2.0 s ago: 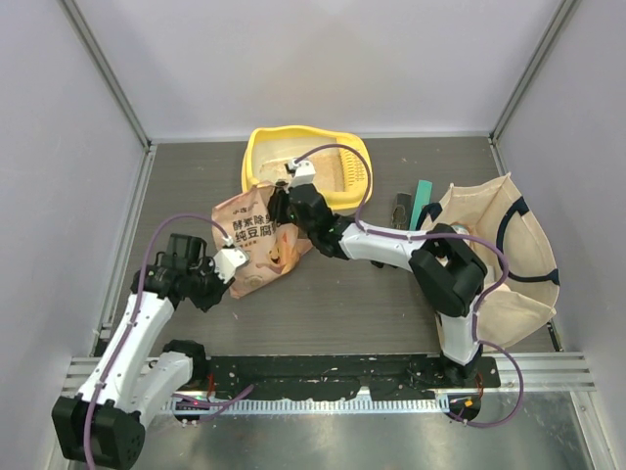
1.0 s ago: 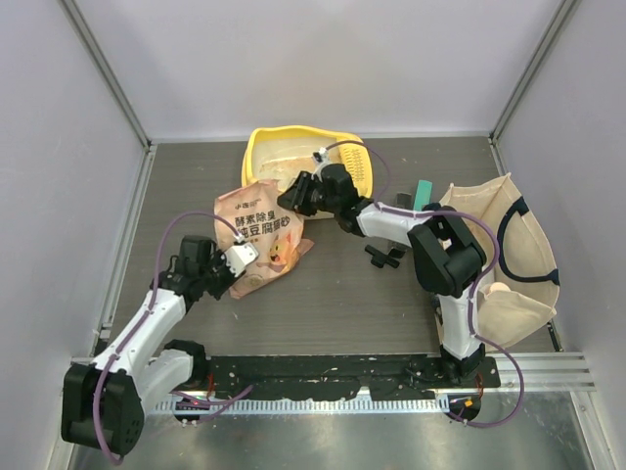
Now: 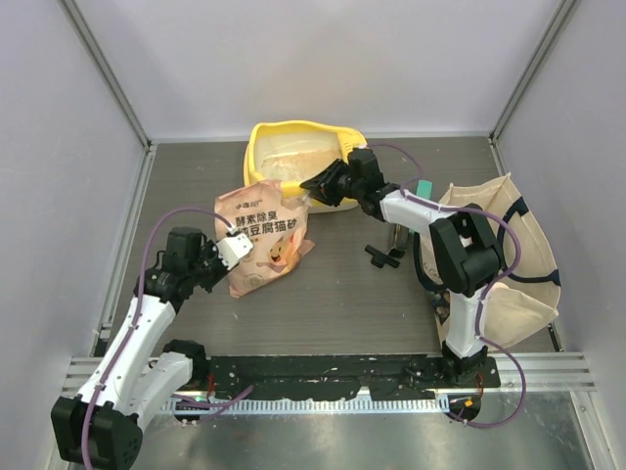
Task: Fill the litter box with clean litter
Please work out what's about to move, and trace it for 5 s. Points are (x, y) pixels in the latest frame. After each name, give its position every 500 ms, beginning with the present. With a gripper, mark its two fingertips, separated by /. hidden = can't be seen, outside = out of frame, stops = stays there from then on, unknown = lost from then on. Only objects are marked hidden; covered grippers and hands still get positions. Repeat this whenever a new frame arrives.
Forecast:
clear plastic scoop: (299, 201) (307, 188) (319, 178) (330, 144) (327, 131) (326, 123) (327, 119) (307, 164) (296, 172) (294, 188) (290, 210)
robot's left gripper: (221, 266)/(225, 271) (219, 263)/(223, 269) (218, 254)/(223, 261) (217, 255)/(222, 262) (211, 255)/(220, 267) (202, 240)/(217, 258) (217, 174)/(233, 200) (238, 190)/(245, 203) (243, 208)/(243, 209) (244, 216)/(245, 216) (249, 208)/(250, 209)
robot's right gripper: (304, 186)/(308, 192) (314, 164)/(317, 170) (331, 162)/(333, 168) (348, 120)/(349, 127) (324, 109)/(329, 112) (322, 107)/(329, 105) (326, 88)/(332, 86) (298, 142)/(303, 140) (291, 141)/(298, 140) (281, 157)/(289, 157) (279, 201)/(287, 199)

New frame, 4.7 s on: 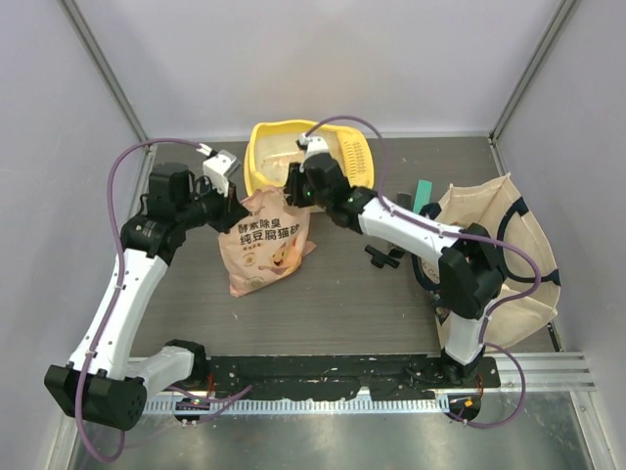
pink cat litter bag: (264, 239) (263, 240) (261, 242) (258, 246) (260, 245) (264, 242) (269, 237) (275, 231) stops
clear plastic scoop: (291, 208) (289, 213) (284, 214) (277, 211) (282, 205) (295, 198) (304, 187) (314, 173) (328, 152) (328, 129) (316, 114)
robot's left gripper: (248, 210)/(249, 210) (251, 208)/(252, 208) (253, 211)/(253, 211) (249, 211)/(250, 211) (239, 216)/(240, 216) (241, 207)/(242, 207) (251, 200)/(252, 201) stops
robot's right gripper: (284, 192)/(292, 190) (277, 203)/(286, 202) (264, 213)/(271, 214) (268, 205)/(272, 210) (281, 189)/(285, 195) (302, 176)/(304, 182) (310, 162)/(315, 168) (318, 151)/(322, 157) (334, 139)/(336, 146) (348, 83)/(352, 87) (291, 103)/(299, 101)

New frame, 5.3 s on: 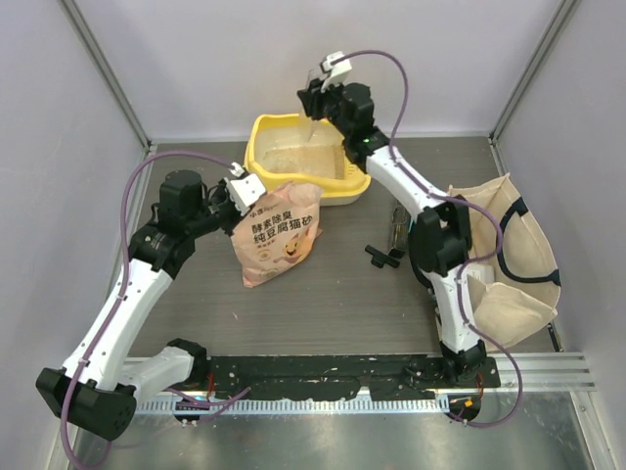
clear plastic scoop: (309, 110) (326, 134) (313, 178) (299, 212) (292, 220) hidden hidden (308, 195) (312, 190) (326, 161) (337, 134)
robot's left gripper: (255, 203)/(255, 203) (257, 210)/(258, 211) (258, 210)/(258, 211) (261, 204)/(261, 204) (266, 202)/(267, 203) (264, 202)/(264, 203) (260, 204)/(261, 205) (251, 219)/(252, 220) (252, 223)/(253, 224) (256, 221)/(257, 221) (254, 217)/(255, 218)
robot's right gripper: (300, 91)/(308, 88) (316, 111)/(323, 107) (297, 157)/(303, 154) (284, 204)/(291, 199) (282, 211)/(289, 207) (279, 215)/(285, 215) (281, 200)/(287, 204) (306, 178)/(310, 183) (312, 173)/(316, 178) (332, 141)/(336, 146) (352, 124)/(355, 131)

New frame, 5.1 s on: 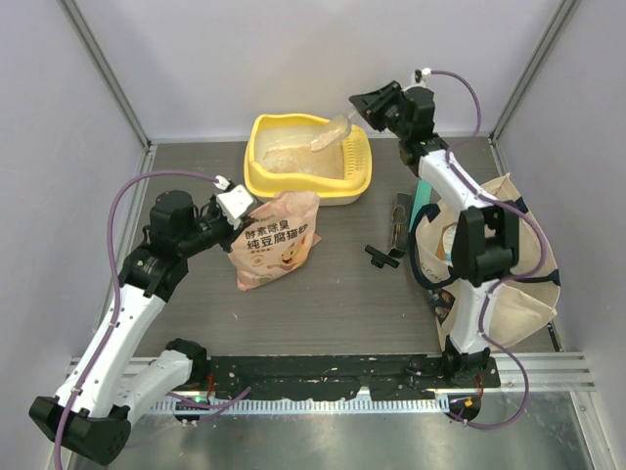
clear plastic scoop: (340, 125) (302, 135) (336, 107) (311, 162) (305, 188) (299, 213) (298, 214) (295, 216) (294, 219) (294, 220) (297, 214)
robot's left gripper: (254, 217)/(255, 218) (256, 219)/(257, 220) (255, 223)/(256, 223) (256, 224)/(257, 224) (258, 222)/(259, 222) (233, 208)/(246, 219) (210, 260)/(211, 261) (228, 268)/(228, 268) (237, 268)/(237, 268) stops
robot's right gripper: (350, 101)/(353, 107) (292, 118)/(299, 117) (334, 76)/(342, 75) (300, 150)/(306, 147) (291, 171)/(297, 168) (289, 204)/(296, 200) (291, 202)/(298, 199) (285, 207)/(292, 205) (281, 213)/(287, 212) (276, 219)/(282, 218) (279, 214)/(284, 216)

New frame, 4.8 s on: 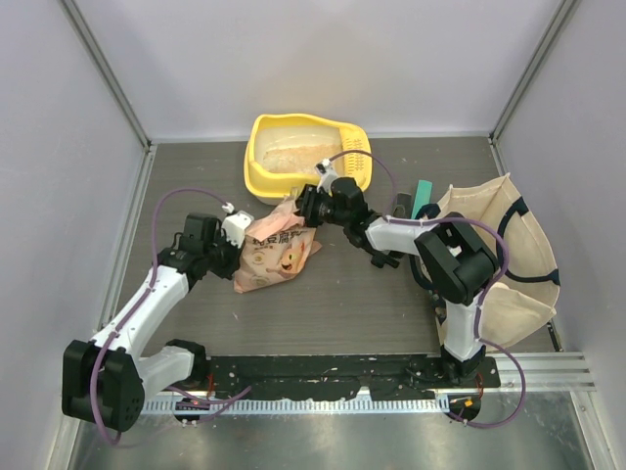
clear plastic scoop: (295, 217) (299, 207) (315, 196) (324, 199) (340, 187) (331, 151) (316, 126) (316, 126) (356, 167) (360, 266) (354, 281)
robot's left gripper: (239, 266)/(239, 266) (234, 265)/(234, 266) (223, 265)/(223, 265) (215, 259)/(215, 259) (216, 252)/(216, 252) (218, 251)/(218, 251) (220, 255)/(220, 255) (223, 258)/(223, 258) (228, 258)/(228, 258) (229, 257)/(229, 257) (227, 248)/(238, 263)
robot's right gripper: (279, 217)/(284, 217) (280, 201)/(285, 204) (304, 182)/(307, 187) (321, 177)/(323, 183) (344, 163)/(346, 169) (347, 102)/(350, 107) (301, 105)/(308, 105) (311, 100)/(319, 97) (338, 159)/(344, 153) (340, 253)/(343, 250) (333, 244)/(346, 240)

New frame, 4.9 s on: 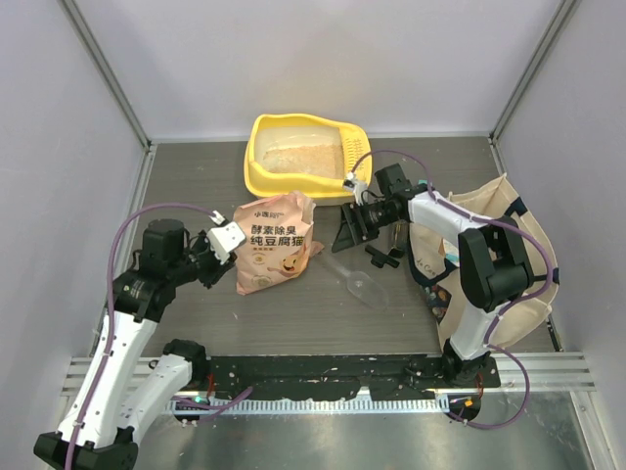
pink cat litter bag: (275, 241) (273, 241) (272, 241) (276, 241) (283, 241) (288, 240) (288, 240) (288, 240) (284, 238) (281, 235) (279, 234)
robot's left gripper: (229, 253)/(236, 263) (231, 196)/(254, 229) (252, 197)/(266, 225) (268, 214)/(268, 215) (262, 215)/(262, 215) (269, 210)/(269, 210) (269, 210)/(269, 211) (267, 210)/(267, 211) (265, 210)/(265, 210) (227, 171)/(230, 173) (237, 195)/(238, 196)
robot's right gripper: (334, 249)/(346, 245) (309, 181)/(329, 175) (307, 201)/(327, 196) (310, 214)/(315, 212) (322, 210)/(322, 210) (342, 201)/(356, 195) (339, 246)/(343, 223) (322, 233)/(327, 210) (311, 235)/(313, 221) (309, 226)/(312, 216) (308, 220)/(311, 212)

